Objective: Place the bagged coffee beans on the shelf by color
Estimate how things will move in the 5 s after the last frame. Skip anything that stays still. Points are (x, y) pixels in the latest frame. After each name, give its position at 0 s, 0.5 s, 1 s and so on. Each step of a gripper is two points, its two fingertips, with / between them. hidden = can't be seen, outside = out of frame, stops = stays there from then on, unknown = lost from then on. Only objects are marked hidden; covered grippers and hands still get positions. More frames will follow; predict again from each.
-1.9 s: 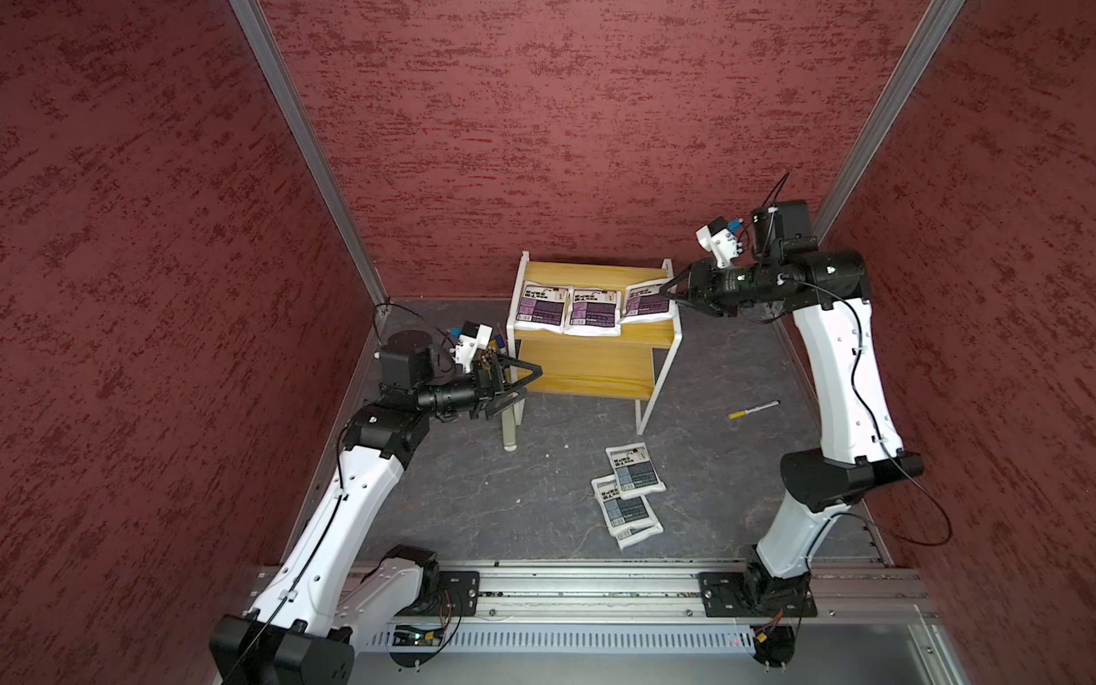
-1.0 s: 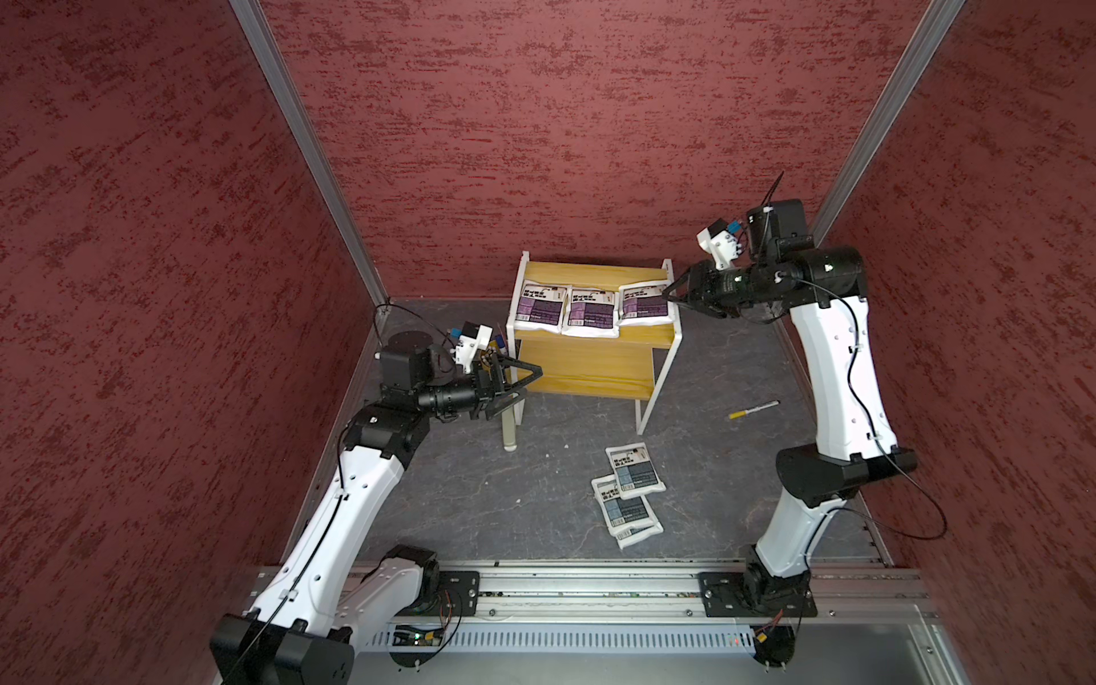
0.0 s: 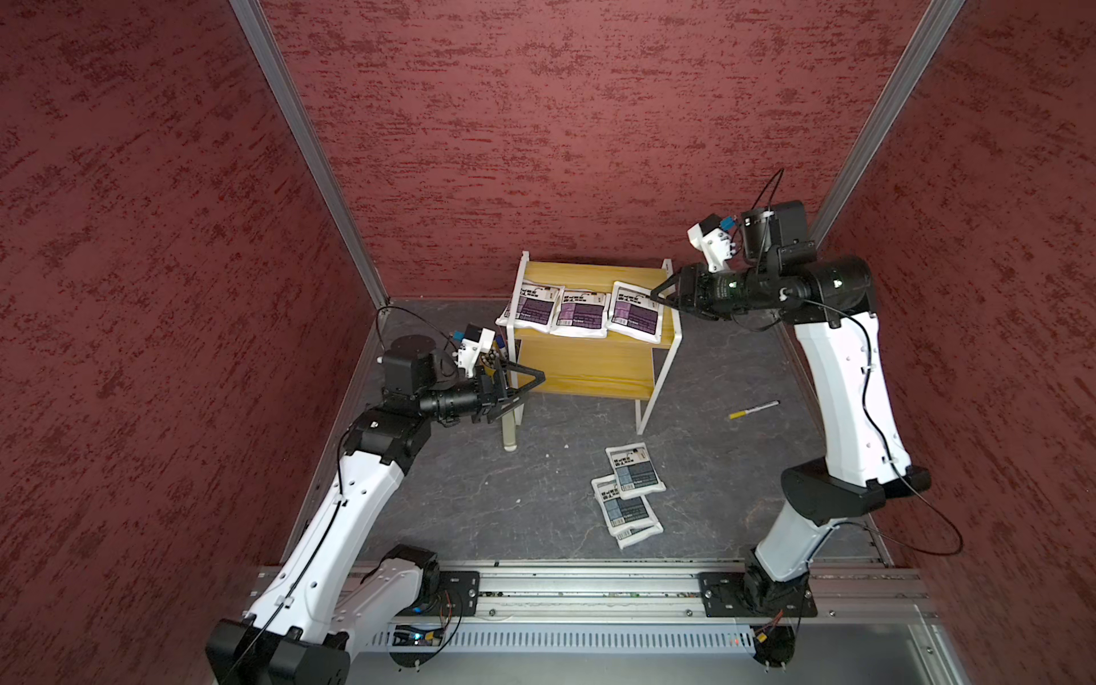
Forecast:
blue-grey coffee bag: (635, 469) (635, 469) (635, 469) (636, 467) (636, 463) (637, 458) (601, 469) (572, 421) (558, 385) (551, 370) (550, 367)
robot's left gripper: (528, 395)/(544, 378) (570, 464)/(597, 460) (587, 484)/(618, 476) (579, 472)/(605, 462) (567, 469)/(593, 457) (557, 462)/(582, 449) (537, 453)/(557, 436) (508, 437)/(524, 416) (511, 434)/(525, 412) (502, 435)/(515, 412) (497, 439)/(509, 415)
robot's right gripper: (656, 294)/(671, 300) (692, 418)/(712, 425) (659, 480)/(674, 492) (647, 478)/(659, 490) (643, 470)/(648, 477) (649, 463)/(651, 465) (617, 474)/(618, 475) (587, 429)/(588, 430) (571, 394)/(573, 395) (563, 376)/(565, 378) (561, 371)/(563, 373)

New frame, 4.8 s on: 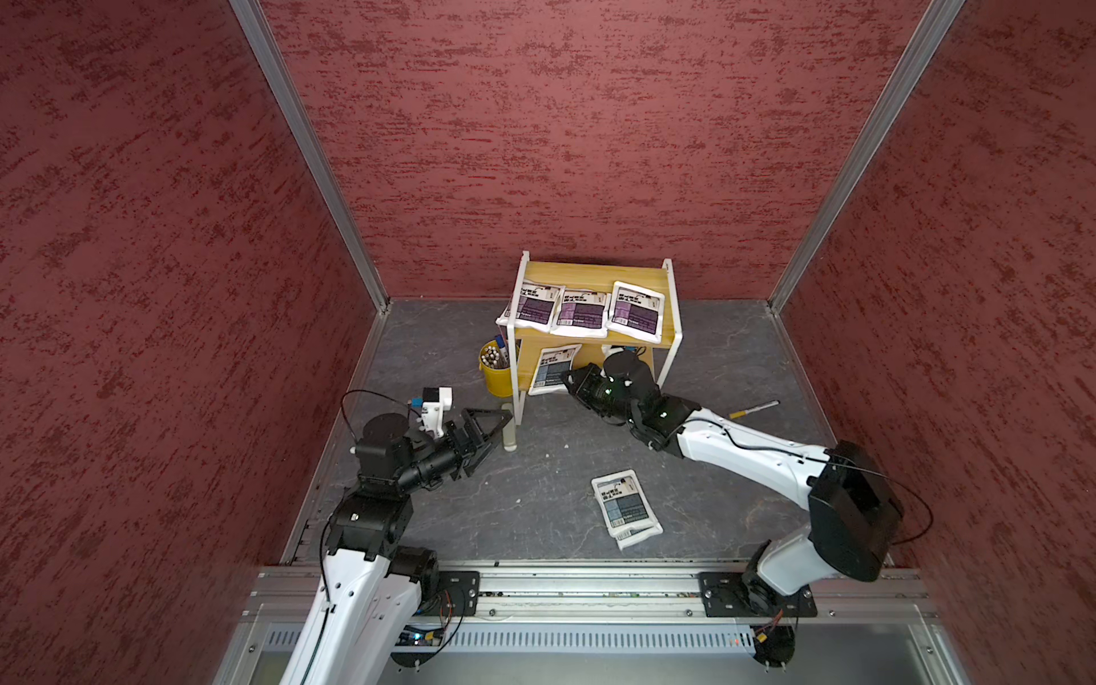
robot's left gripper: (498, 438)/(511, 414) (496, 439)/(507, 415) (495, 440)/(506, 416) (495, 440)/(506, 416) (495, 441)/(506, 416) (516, 462)/(532, 439) (547, 477)/(573, 460) (569, 495)/(598, 477) (592, 515)/(623, 497) (602, 517)/(627, 503) (603, 516)/(625, 504)
robot's right gripper: (564, 373)/(566, 376) (553, 368)/(557, 372) (548, 366)/(557, 375) (550, 362)/(561, 372) (560, 363)/(577, 377) (567, 393)/(586, 404) (609, 447)/(636, 455) (622, 479)/(649, 491) (624, 494)/(651, 508) stops

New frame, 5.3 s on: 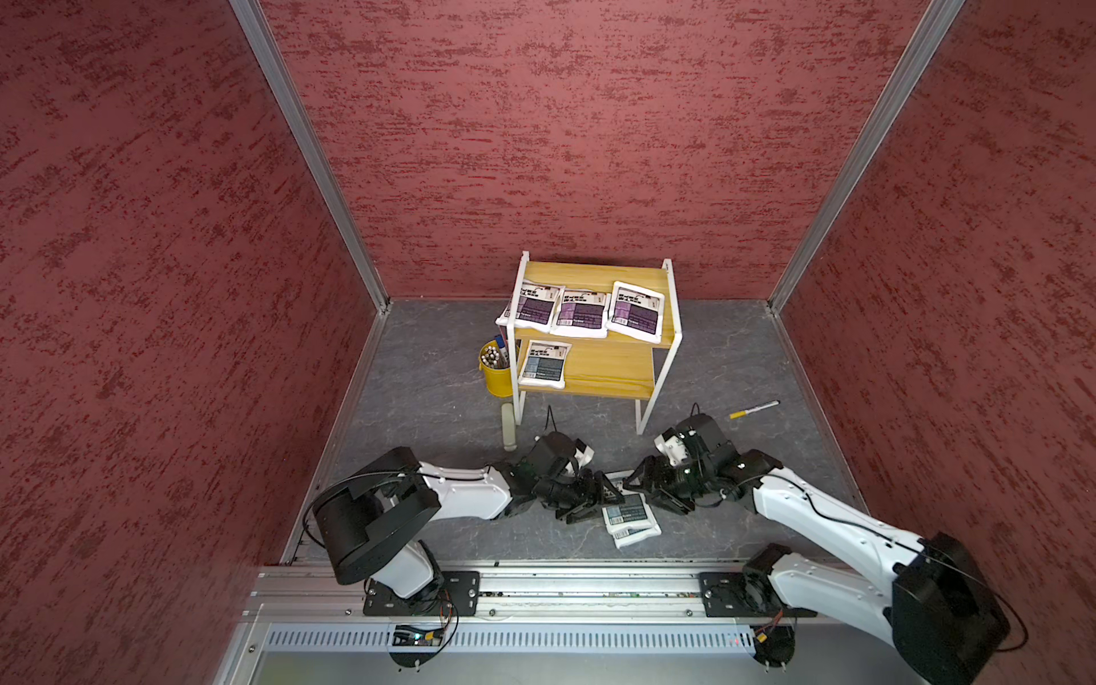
blue-grey coffee bag: (627, 503) (627, 503) (626, 503) (622, 502) (619, 500) (616, 498) (616, 495) (614, 489) (598, 474) (580, 457) (569, 444)
robot's left gripper: (603, 513)/(624, 502) (600, 513)/(621, 501) (600, 512)/(621, 500) (599, 512)/(620, 501) (600, 512)/(616, 503) (604, 510)/(616, 503) (610, 507)/(618, 503) (613, 502)/(615, 500) (594, 491)/(595, 490) (564, 476)/(566, 474) (568, 456)/(570, 454)
robot's right gripper: (624, 486)/(645, 501) (628, 488)/(650, 503) (628, 495)/(651, 510) (625, 492)/(647, 507) (619, 489)/(640, 504) (618, 491)/(639, 506) (617, 491)/(637, 507) (619, 480)/(640, 495) (616, 456)/(635, 471) (584, 445)/(596, 459) (573, 451)/(582, 461)

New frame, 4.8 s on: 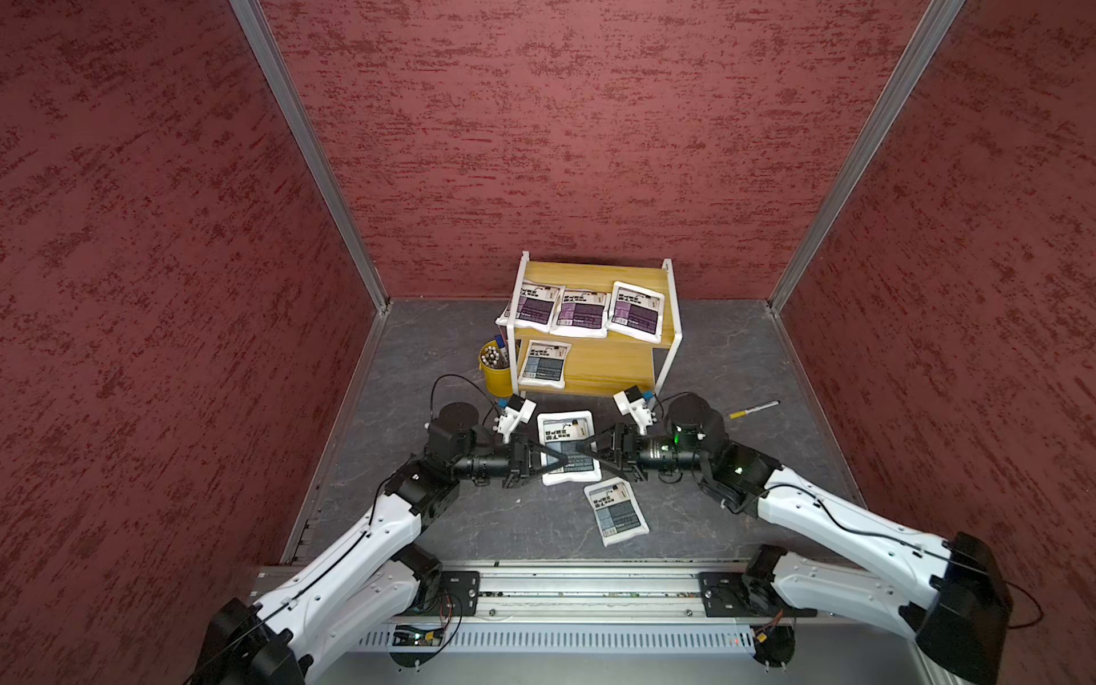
blue-grey coffee bag: (569, 447) (571, 439) (573, 435) (576, 429) (583, 411) (589, 392) (593, 384) stops
robot's left gripper: (565, 463)/(567, 461) (569, 451)/(570, 450) (570, 452)/(571, 450) (571, 452)/(573, 449) (565, 460)/(578, 442) (525, 452)/(538, 434) (511, 462)/(524, 441) stops
robot's right gripper: (576, 449)/(587, 460) (574, 452)/(581, 460) (575, 453)/(578, 457) (576, 453)/(577, 454) (578, 450)/(579, 451) (588, 415)/(589, 417) (591, 401)/(593, 403) (589, 392)/(594, 396) (586, 385)/(599, 396) (593, 395)/(603, 405) (596, 398)/(598, 400)

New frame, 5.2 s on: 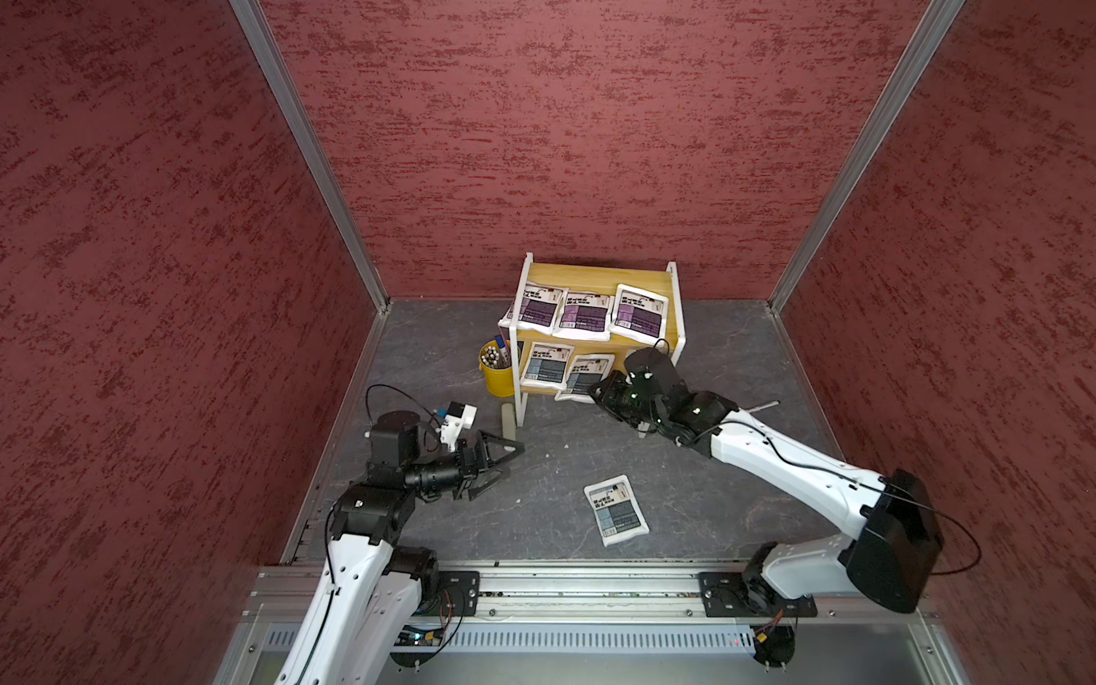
robot's left gripper: (509, 470)/(523, 448) (509, 471)/(523, 450) (510, 472)/(523, 449) (510, 470)/(523, 449) (509, 471)/(522, 448) (508, 470)/(521, 447) (506, 475)/(521, 453) (527, 514)/(550, 496) (551, 521)/(580, 504) (580, 512)/(606, 497) (585, 513)/(607, 500)
robot's right gripper: (590, 388)/(596, 393) (590, 387)/(611, 403) (585, 401)/(607, 416) (573, 422)/(589, 431) (578, 416)/(580, 418) (580, 405)/(582, 407) (568, 411)/(574, 414) (593, 468)/(612, 477) (625, 496)/(644, 508) (618, 498)/(635, 510) (598, 497)/(612, 510)

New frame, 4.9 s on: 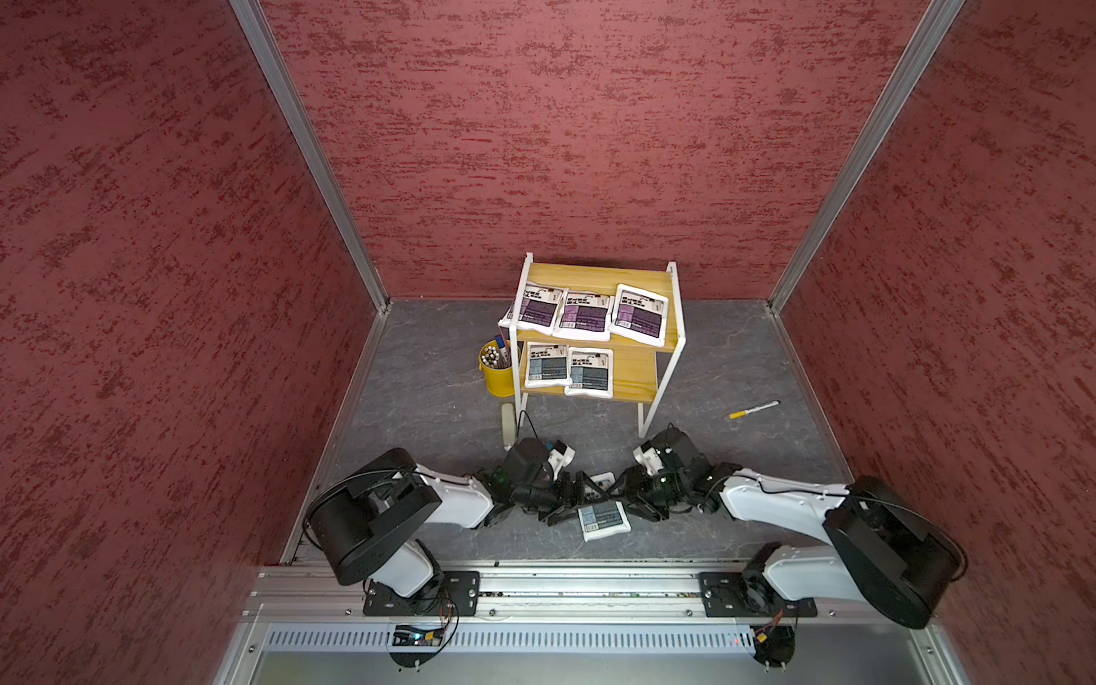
blue-grey coffee bag: (599, 507) (592, 504) (586, 502) (582, 503) (581, 503) (586, 498) (585, 500) (581, 498) (575, 491) (577, 489) (588, 480)
robot's left gripper: (584, 513)/(607, 499) (584, 512)/(601, 499) (585, 510)/(599, 498) (576, 512)/(590, 500) (570, 511)/(577, 506) (571, 499)/(574, 496) (561, 491)/(567, 486) (551, 512)/(565, 503) (560, 511)/(570, 504) (562, 509)/(572, 502) (554, 501)/(566, 491)
robot's right gripper: (605, 497)/(620, 509) (591, 497)/(606, 509) (590, 496)/(604, 509) (587, 498)/(601, 511) (586, 499)/(599, 511) (605, 496)/(620, 509) (604, 475)/(619, 489) (595, 496)/(612, 510) (577, 487)/(587, 497) (581, 491)/(585, 496) (593, 489)/(595, 492)

